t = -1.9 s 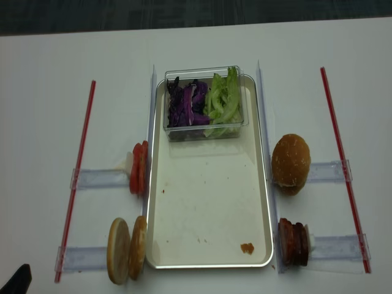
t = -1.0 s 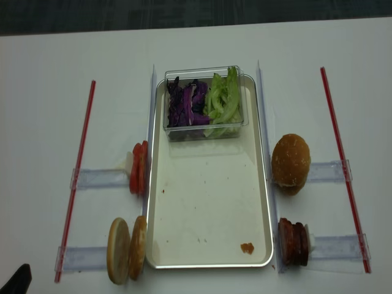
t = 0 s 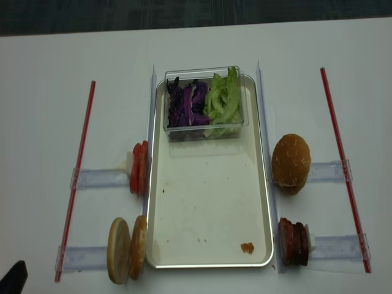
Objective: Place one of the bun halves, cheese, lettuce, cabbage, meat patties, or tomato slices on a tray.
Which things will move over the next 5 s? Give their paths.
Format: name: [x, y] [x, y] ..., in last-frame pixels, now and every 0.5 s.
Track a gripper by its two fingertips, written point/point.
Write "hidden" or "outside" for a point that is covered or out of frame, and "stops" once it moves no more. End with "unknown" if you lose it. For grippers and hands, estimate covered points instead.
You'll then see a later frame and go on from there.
black robot gripper: [24, 262]/[20, 261] [26, 261]/[22, 260] [26, 260]/[22, 260] [36, 261]/[31, 261] [42, 256]/[32, 252] [46, 255]/[29, 250] [50, 257]/[22, 256] [55, 257]/[22, 257] [99, 244]/[69, 244] [131, 237]/[102, 237] [144, 239]/[117, 239]

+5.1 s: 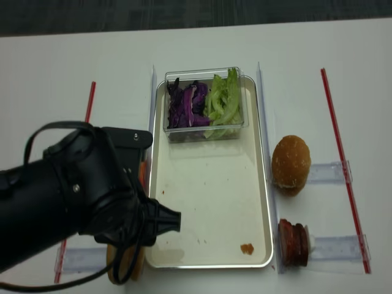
plain bottom bun half: [138, 247] [138, 247] [138, 247] [138, 247] [136, 248] [135, 247] [132, 241] [125, 227] [123, 217] [146, 214] [171, 194]
black robot gripper: [146, 240]/[119, 240] [148, 244]/[123, 244] [149, 247]/[126, 247] [149, 248]/[128, 248] [143, 248]/[130, 248] [142, 245]/[130, 245] [139, 239]/[127, 239] [132, 224]/[119, 224] [127, 214]/[115, 214] [146, 208]/[135, 210] [172, 185]/[162, 189]

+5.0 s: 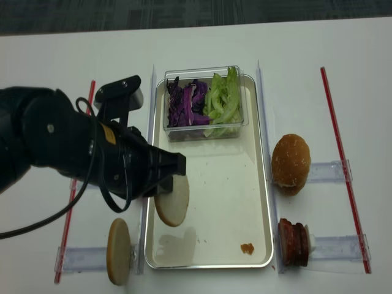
plain bottom bun half: [171, 194] [197, 167] [212, 153] [206, 153] [209, 157] [215, 167] [214, 174] [212, 184] [210, 195] [207, 200] [205, 205]
black robot gripper: [172, 185]/[162, 189] [195, 159]/[188, 165] [209, 145]/[203, 153] [203, 145]/[197, 153] [205, 149]/[199, 157] [211, 159]/[206, 167] [211, 167]/[205, 174] [209, 177]/[203, 184] [207, 187]/[202, 193] [205, 193]/[199, 198] [203, 197]/[197, 203]

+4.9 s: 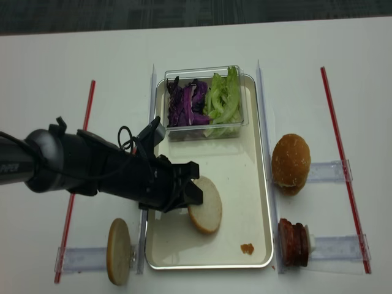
black robot gripper: [203, 197]/[197, 203] [204, 197]/[197, 203] [206, 196]/[193, 202] [206, 197]/[189, 204] [203, 198]/[186, 205] [203, 197]/[185, 202] [199, 192]/[180, 195] [188, 184]/[168, 183] [166, 177]/[144, 173] [147, 181]/[123, 176] [122, 171]/[97, 170]

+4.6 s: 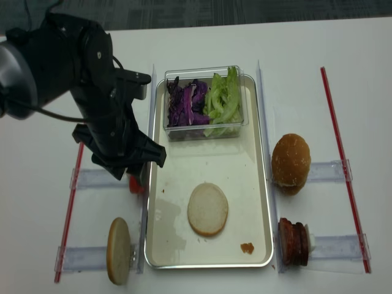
black robot gripper: [143, 182]/[119, 178] [116, 168]/[92, 168] [89, 155]/[64, 158] [69, 150]/[43, 157] [59, 148]/[33, 155] [51, 177]/[24, 183] [43, 211]/[16, 217] [35, 245]/[8, 251] [34, 265]/[11, 268] [33, 261]/[19, 262] [29, 261]/[24, 260]

